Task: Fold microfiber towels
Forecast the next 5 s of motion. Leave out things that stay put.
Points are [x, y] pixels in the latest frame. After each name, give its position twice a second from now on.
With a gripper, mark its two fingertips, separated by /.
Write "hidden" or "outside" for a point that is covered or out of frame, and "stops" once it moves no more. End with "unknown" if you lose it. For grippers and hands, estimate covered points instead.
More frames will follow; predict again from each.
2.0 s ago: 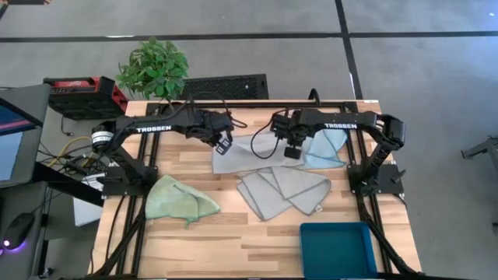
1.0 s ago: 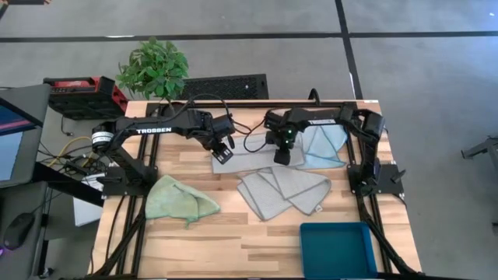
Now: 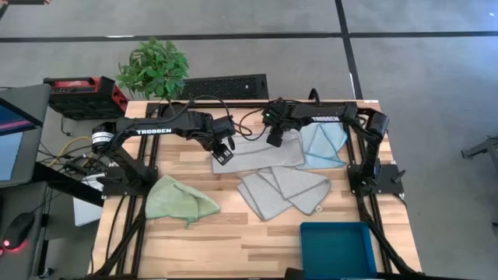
light gray microfiber towel: [258, 152] [258, 152] [258, 152] [258, 152] [258, 152] [258, 152] [258, 152] [258, 152] [259, 151] [263, 150] [272, 147]
robot's left gripper: [217, 147]/[222, 152] [229, 161]/[231, 167] [222, 157]/[225, 163] [219, 146]/[222, 152] [215, 130]/[219, 135] [223, 143]/[226, 149] [222, 170]/[223, 177] [217, 167]/[218, 174] [216, 170]/[216, 171] [233, 156]/[233, 156] [267, 146]/[267, 146]
robot's right gripper: [273, 130]/[276, 123] [275, 133]/[277, 125] [275, 139]/[277, 131] [274, 144]/[276, 136] [274, 144]/[276, 136] [278, 145]/[279, 137] [278, 144]/[279, 137] [278, 145]/[279, 137] [278, 145]/[280, 137] [290, 141]/[292, 134] [298, 141]/[300, 134]

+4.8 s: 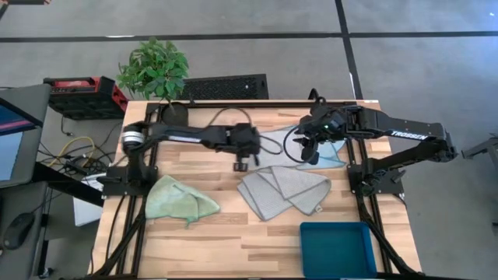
light gray microfiber towel: [269, 148] [276, 147] stops
robot's left gripper: [251, 149]/[251, 149] [283, 144]/[283, 144] [292, 143]/[292, 143] [292, 141]/[292, 144] [296, 142]/[296, 148] [283, 135]/[284, 142] [261, 129]/[263, 136] [251, 128]/[253, 136] stops
robot's right gripper: [294, 141]/[296, 133] [304, 141]/[306, 133] [307, 141]/[308, 133] [307, 141]/[308, 133] [309, 142]/[310, 135] [317, 151]/[317, 144] [298, 163]/[296, 156] [292, 166]/[292, 159] [292, 166]/[291, 158] [295, 169]/[292, 158] [294, 163]/[292, 153]

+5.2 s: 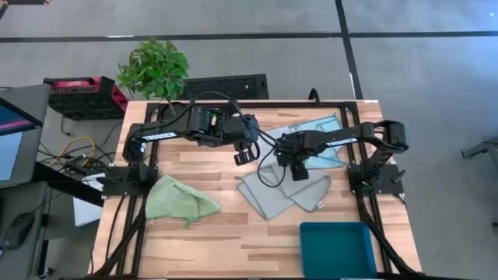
light gray microfiber towel: [279, 146] [279, 146] [279, 146] [279, 146] [279, 145] [281, 146] [284, 149] [300, 170] [320, 209] [329, 235] [330, 246]
robot's left gripper: [248, 128]/[250, 136] [247, 129]/[250, 136] [247, 129]/[250, 136] [247, 129]/[249, 136] [247, 129]/[249, 136] [247, 129]/[249, 136] [247, 129]/[249, 137] [246, 129]/[249, 137] [248, 135]/[249, 143] [249, 135]/[250, 143] [257, 158]/[256, 165]
robot's right gripper: [292, 166]/[290, 155] [292, 167]/[290, 157] [294, 164]/[292, 154] [292, 162]/[291, 152] [289, 162]/[288, 154] [289, 158]/[288, 155] [293, 156]/[293, 155] [316, 177]/[316, 177] [336, 225]/[336, 224] [347, 256]/[347, 255] [345, 270]/[344, 268]

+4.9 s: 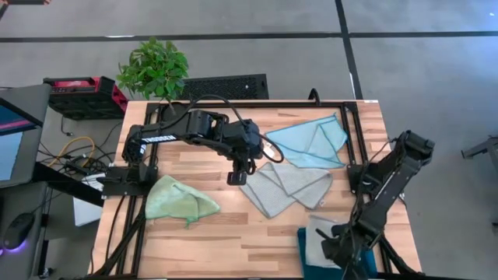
light gray microfiber towel: [329, 243] [334, 254] stops
robot's left gripper: [256, 158]/[256, 166] [257, 157]/[256, 165] [257, 157]/[256, 165] [253, 158]/[252, 166] [237, 173]/[236, 181] [235, 172]/[236, 180] [245, 173]/[245, 180] [241, 174]/[241, 180] [240, 174]/[240, 180] [239, 178]/[239, 178] [240, 164]/[240, 164]
robot's right gripper: [344, 267]/[344, 266] [346, 270]/[346, 268] [348, 273]/[346, 266] [353, 274]/[349, 262] [341, 241]/[338, 231] [329, 218]/[324, 207] [324, 200]/[319, 189] [323, 195]/[319, 184] [321, 192]/[317, 181] [322, 191]/[318, 181] [313, 174]/[313, 164]

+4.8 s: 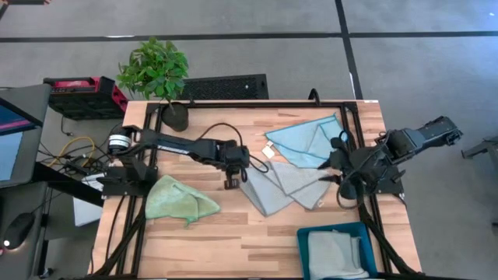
gray microfiber towel: [282, 186] [268, 182] [245, 169] [236, 164] [235, 164] [234, 165] [234, 164] [235, 162] [236, 158] [237, 153] [240, 150]
robot's left gripper: [239, 169]/[239, 169] [242, 161]/[242, 161] [241, 137]/[241, 137] [236, 140]/[236, 140] [236, 144]/[236, 144] [236, 144]/[236, 144] [233, 143]/[233, 143] [234, 138]/[234, 138] [233, 135]/[233, 135] [234, 127]/[234, 127] [241, 122]/[241, 122]
robot's right gripper: [319, 179]/[318, 168] [297, 171]/[297, 160] [281, 165]/[281, 154] [249, 162]/[251, 152] [244, 156]/[248, 147] [242, 156]/[247, 149] [248, 158]/[252, 151] [253, 160]/[257, 154] [256, 167]/[260, 162] [257, 172]/[261, 167] [256, 186]/[257, 180]

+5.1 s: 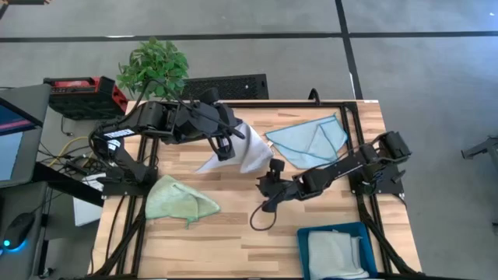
gray microfiber towel: [240, 150] [244, 149] [248, 149] [250, 148] [252, 148] [255, 150] [258, 150] [255, 155] [253, 160] [252, 165] [252, 166]
robot's left gripper: [242, 121]/[242, 121] [248, 117]/[248, 117] [251, 114]/[251, 114] [252, 113]/[252, 113] [254, 112]/[254, 112] [256, 111]/[256, 111] [256, 111]/[256, 111] [253, 115]/[253, 115] [245, 131]/[245, 131] [247, 140]/[247, 140] [254, 151]/[254, 151]
robot's right gripper: [256, 185]/[257, 178] [255, 179]/[258, 169] [254, 173]/[258, 165] [254, 170]/[258, 163] [253, 168]/[257, 162] [254, 159]/[258, 153] [257, 149]/[260, 144] [253, 148]/[257, 143] [259, 133]/[264, 128] [256, 138]/[261, 134] [258, 137]/[263, 133]

